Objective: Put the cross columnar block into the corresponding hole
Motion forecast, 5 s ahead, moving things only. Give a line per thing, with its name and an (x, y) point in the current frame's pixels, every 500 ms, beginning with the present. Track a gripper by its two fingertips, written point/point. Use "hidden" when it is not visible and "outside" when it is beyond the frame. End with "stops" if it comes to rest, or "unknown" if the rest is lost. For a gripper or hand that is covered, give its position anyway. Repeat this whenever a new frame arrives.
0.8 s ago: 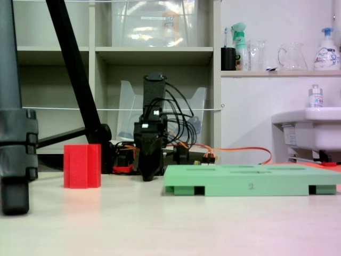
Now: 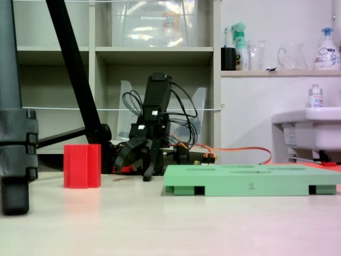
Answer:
red cross-shaped block: (82, 166) (82, 166) (82, 166) (82, 166) (82, 165) (96, 158) (145, 137) (215, 122) (246, 136) (251, 140) (250, 142)
gripper: (121, 177)/(141, 182) (97, 119)/(122, 121) (66, 131)/(101, 133) (64, 152)/(101, 153) (64, 159)/(96, 159) (72, 162)/(102, 162) (130, 119)/(159, 116) (202, 116)/(232, 109) (229, 125)/(260, 117) (235, 134)/(266, 125) (234, 135)/(265, 126)

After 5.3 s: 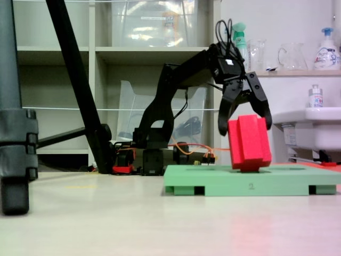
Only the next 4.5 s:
red cross-shaped block: (249, 143) (246, 147) (250, 156) (249, 167) stops
gripper: (230, 135)/(261, 126) (227, 141)/(259, 132) (233, 151)/(265, 143) (230, 155)/(263, 147) (224, 151)/(261, 143) (150, 50)/(184, 55) (126, 127)/(136, 146) (139, 164)/(146, 180) (140, 167)/(146, 182) (140, 167)/(146, 182)

